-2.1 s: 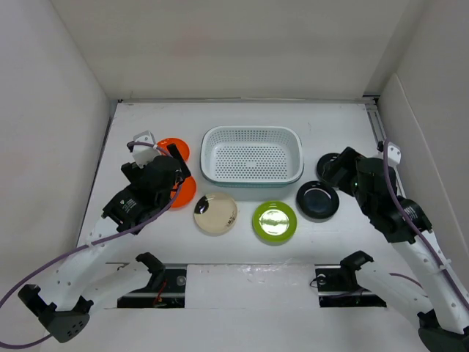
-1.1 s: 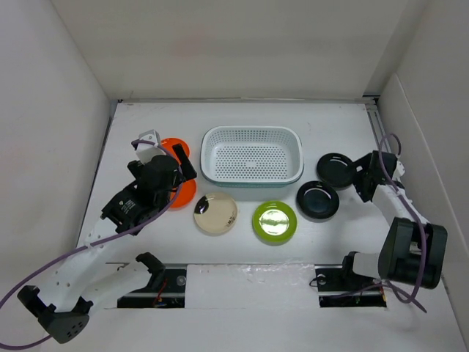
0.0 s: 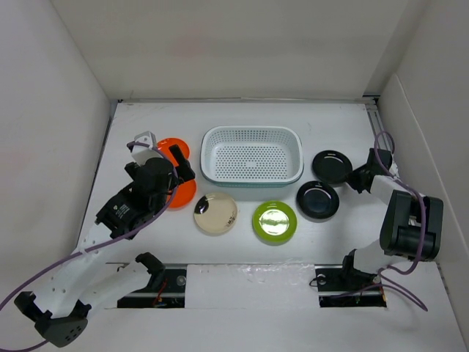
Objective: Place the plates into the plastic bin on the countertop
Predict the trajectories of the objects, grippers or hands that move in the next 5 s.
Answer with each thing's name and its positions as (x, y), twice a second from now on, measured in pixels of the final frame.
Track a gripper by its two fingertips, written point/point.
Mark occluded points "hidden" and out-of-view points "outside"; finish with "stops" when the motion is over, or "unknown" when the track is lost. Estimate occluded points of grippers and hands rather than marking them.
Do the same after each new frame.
black plate: (332, 167) (334, 164) (316, 145) (293, 129) (254, 147) (252, 152) (253, 155) stops
orange plate: (170, 154) (170, 154) (170, 154) (170, 154) (170, 154) (170, 154) (170, 154) (170, 154) (170, 153) (169, 140) (186, 117)
robot's left gripper: (158, 172)/(187, 161) (161, 172)/(190, 162) (192, 165)/(219, 159) (221, 144)/(248, 140) (179, 135)/(205, 122) (146, 132)/(168, 113) (135, 146)/(154, 128) (141, 166)/(159, 150) (153, 164)/(158, 159) (151, 152)/(152, 151) (163, 115)/(164, 114)
robot's right gripper: (348, 180)/(348, 180) (350, 174)/(350, 174) (351, 160)/(351, 160) (313, 136)/(313, 136) (273, 147)/(273, 147) (272, 150)/(272, 150) (265, 142)/(282, 150) (255, 130)/(274, 135) (269, 136)/(287, 138) (290, 135)/(306, 135) (304, 144)/(323, 145)

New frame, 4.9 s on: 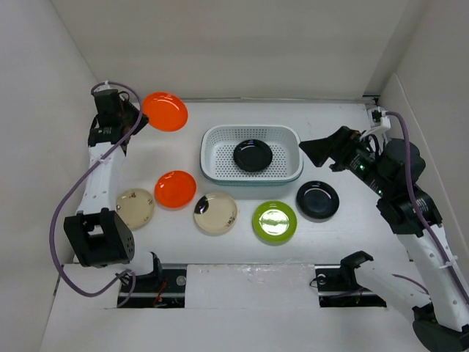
orange plate: (165, 111) (252, 135) (256, 147) (254, 155) stops
black plate: (317, 200) (317, 200) (317, 200) (317, 200) (317, 200) (317, 200) (318, 196) (309, 181) (284, 161) (259, 147) (254, 152)
robot's left gripper: (147, 118)/(148, 117) (232, 132)/(233, 131) (238, 144)/(239, 143) (227, 150)/(243, 143) (229, 123)/(252, 116) (218, 119)/(242, 111) (209, 117)/(233, 108) (200, 118)/(226, 108) (181, 120)/(206, 106) (158, 139)/(181, 125) (156, 151)/(180, 142)
robot's right gripper: (302, 142)/(320, 143) (312, 148)/(331, 150) (307, 167)/(326, 173) (320, 170)/(336, 185) (318, 199)/(331, 219) (318, 203)/(327, 223) (327, 210)/(329, 213) (338, 200)/(338, 200) (334, 160)/(334, 160) (277, 150)/(277, 150) (263, 150)/(276, 155)

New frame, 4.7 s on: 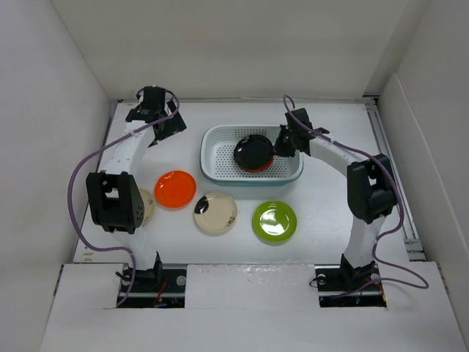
orange plate: (175, 189) (175, 189) (175, 189) (175, 189) (177, 186) (177, 179) (181, 175) (187, 177) (188, 177) (186, 174) (177, 167)
robot's left gripper: (157, 142)/(180, 130) (156, 165)/(180, 157) (156, 176)/(180, 169) (148, 181)/(170, 172) (155, 185)/(167, 181) (158, 183)/(161, 182) (154, 183)/(166, 178) (157, 186)/(175, 178) (164, 183)/(177, 177) (171, 178)/(173, 178) (155, 169)/(157, 168)
robot's right gripper: (271, 153)/(271, 153) (260, 141)/(279, 148) (254, 145)/(273, 147) (248, 154)/(267, 154) stops

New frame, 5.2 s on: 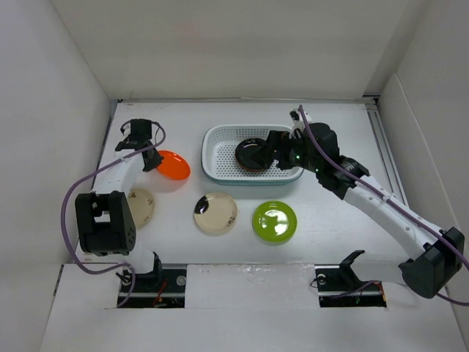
orange plate: (172, 165) (190, 123) (244, 140) (256, 147) (255, 151) stops
green plate: (275, 221) (275, 221) (275, 221) (275, 221) (275, 221) (275, 221) (270, 218) (267, 200) (261, 170) (255, 142) (252, 147)
robot's left gripper: (154, 166)/(155, 165) (155, 128)/(156, 127) (233, 137)/(234, 137) (238, 143)/(238, 143) (231, 147)/(250, 139) (218, 122)/(242, 114) (178, 126)/(203, 111) (177, 144)/(200, 128) (180, 197)/(202, 184) (191, 210)/(212, 199) (194, 207)/(215, 197)
robot's right gripper: (251, 156)/(271, 155) (260, 154)/(281, 153) (300, 145)/(322, 149) (303, 178)/(325, 184) (292, 198)/(312, 207) (284, 219)/(303, 230) (289, 223)/(289, 223) (295, 210)/(295, 210) (284, 161)/(284, 161) (273, 142)/(273, 142) (269, 143)/(273, 145)

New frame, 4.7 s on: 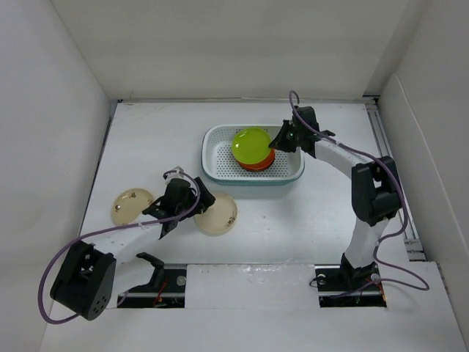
cream plate with black patch: (215, 213) (216, 213) (217, 213) (227, 213) (235, 213) (247, 180) (255, 147) (254, 147) (255, 151) stops
robot's left gripper: (193, 208)/(214, 198) (195, 207)/(215, 197) (196, 208)/(214, 199) (209, 214)/(210, 213) (216, 211)/(217, 211) (231, 167)/(232, 167) (234, 143)/(236, 143) (235, 140)/(243, 137) (213, 128)/(236, 119) (103, 158)/(121, 134) (91, 186)/(106, 157)
robot's right gripper: (271, 145)/(271, 145) (264, 139)/(280, 146) (254, 126)/(274, 131) (263, 126)/(283, 130) (276, 129)/(297, 133) (295, 126)/(316, 132) (296, 127)/(315, 132) (296, 128)/(315, 133) (280, 138)/(299, 139) (183, 197)/(202, 190) (146, 203)/(162, 199)

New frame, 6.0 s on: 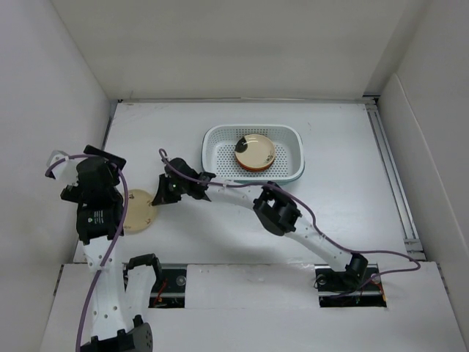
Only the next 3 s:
beige floral plate: (136, 210) (166, 193) (219, 162) (252, 144) (256, 150) stops
robot's left gripper: (93, 185)/(109, 157) (97, 180)/(115, 154) (123, 169)/(145, 150) (144, 169)/(164, 155) (141, 170)/(162, 155) (114, 165)/(137, 146) (104, 174)/(125, 151)
robot's right gripper: (155, 204)/(155, 204) (164, 175)/(164, 175) (254, 130)/(254, 130) (270, 144)/(270, 144) (267, 132)/(286, 141) (306, 146)/(331, 157) (357, 167)/(379, 181)

